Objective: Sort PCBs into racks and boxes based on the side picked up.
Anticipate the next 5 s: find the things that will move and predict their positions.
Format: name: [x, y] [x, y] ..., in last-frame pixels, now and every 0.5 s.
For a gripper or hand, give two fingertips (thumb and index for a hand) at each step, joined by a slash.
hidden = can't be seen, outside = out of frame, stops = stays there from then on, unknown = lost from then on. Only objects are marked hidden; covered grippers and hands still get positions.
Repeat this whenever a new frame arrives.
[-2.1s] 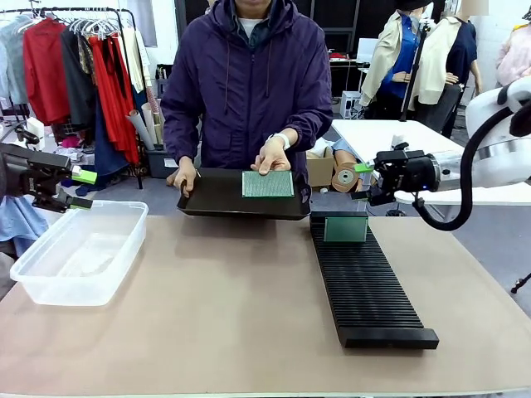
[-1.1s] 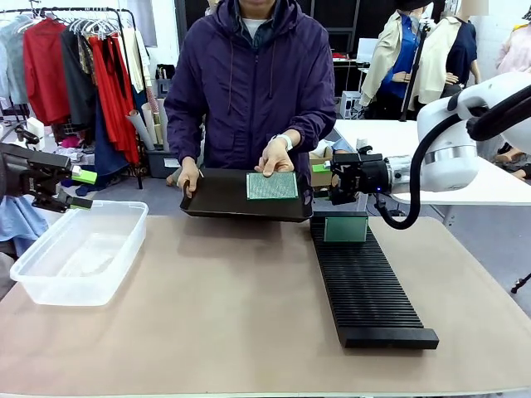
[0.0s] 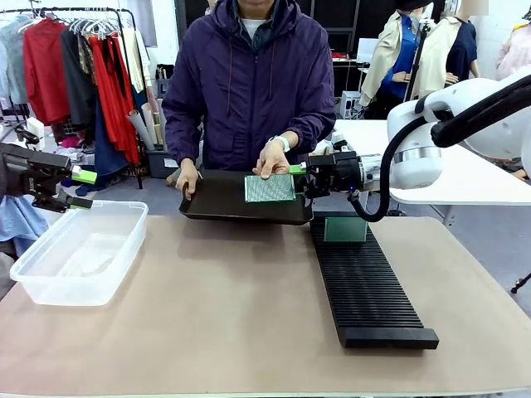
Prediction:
black tray: [246, 197] [246, 197] [246, 196] [245, 196] [242, 196] [240, 196] [238, 195] stops
hand on the left: [191, 192]/[188, 199] [191, 192]/[188, 199] [191, 191]/[188, 198] [189, 191]/[187, 198] [187, 192]/[185, 199] [185, 192]/[183, 199] [182, 192]/[180, 198] [180, 192]/[177, 198] stops
hand on the right: [265, 177]/[254, 171] [264, 177]/[253, 170] [263, 175]/[252, 168] [262, 174]/[251, 167] [260, 175]/[250, 168] [267, 175]/[260, 171] [278, 174]/[278, 175] [289, 177]/[292, 185] [293, 191]/[295, 204] stops
robot's right gripper: [291, 189]/[291, 169] [286, 190]/[286, 170] [282, 188]/[282, 175] [278, 183]/[278, 180] [273, 183]/[273, 183] stops

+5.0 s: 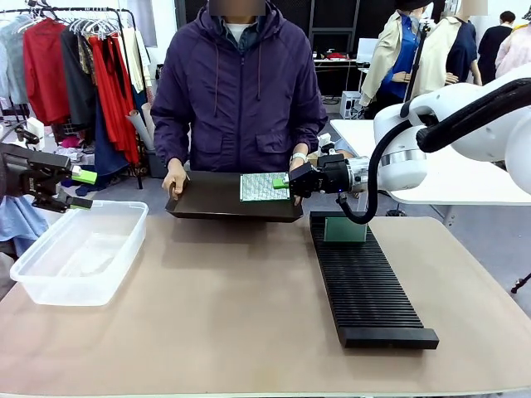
green circuit board: [265, 187] [282, 188] [299, 189] [313, 192] [326, 202] [342, 216] [353, 227] [360, 235] stops
hand on the left: [178, 192]/[175, 199] [183, 189]/[180, 196] [188, 187]/[185, 194] [192, 183]/[188, 190] [189, 181]/[186, 188] [186, 183]/[183, 190] [186, 185]/[183, 193] stops
hand on the right: [295, 191]/[296, 205] [299, 188]/[300, 201] [302, 185]/[304, 197] [304, 183]/[305, 196] [303, 184]/[300, 197] [302, 186]/[297, 198] [303, 188]/[298, 199] stops
robot's right gripper: [274, 184]/[274, 183] [275, 184]/[275, 183] [300, 183]/[300, 183] [324, 190]/[324, 190] [336, 201]/[336, 201] [354, 214]/[354, 214] [367, 228]/[367, 228] [369, 235]/[369, 235] stops

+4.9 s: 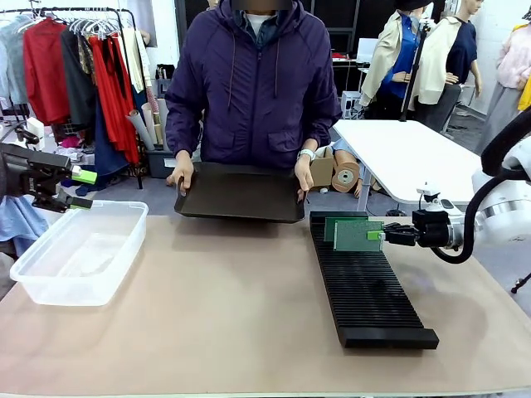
green circuit board: [358, 235] [358, 239] [358, 242] [357, 243] [357, 244] [358, 248] stops
robot's right gripper: [368, 235]/[368, 235] [368, 236]/[368, 236] [368, 240]/[368, 240] [366, 242]/[367, 242] [366, 242]/[366, 242] [367, 246]/[368, 247] stops

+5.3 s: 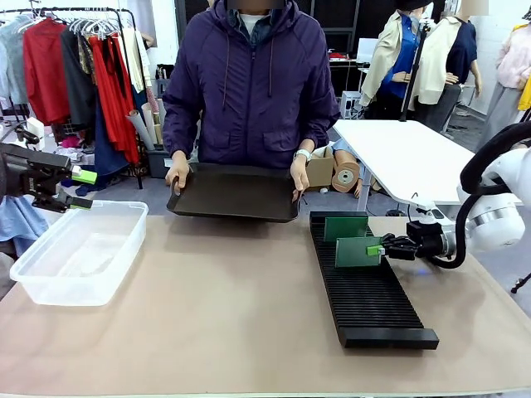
robot's right gripper: [368, 251]/[368, 251] [368, 251]/[368, 251] [370, 253]/[371, 253] [371, 254]/[372, 255] [371, 254]/[371, 255] [370, 255]/[371, 255] [369, 256]/[370, 258] [368, 252]/[374, 261] [369, 246]/[379, 259] stops

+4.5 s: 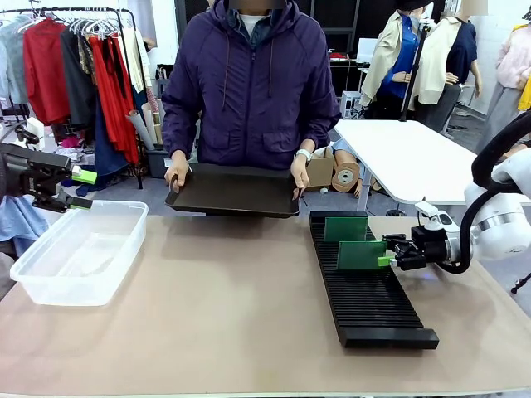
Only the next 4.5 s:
robot's right gripper: [369, 247]/[379, 260] [369, 247]/[379, 260] [369, 247]/[379, 260] [369, 247]/[379, 260] [372, 236]/[383, 249] [383, 223]/[395, 232] [390, 224]/[408, 224] [391, 220]/[409, 207] [396, 218]/[408, 198] [395, 211]/[408, 188]

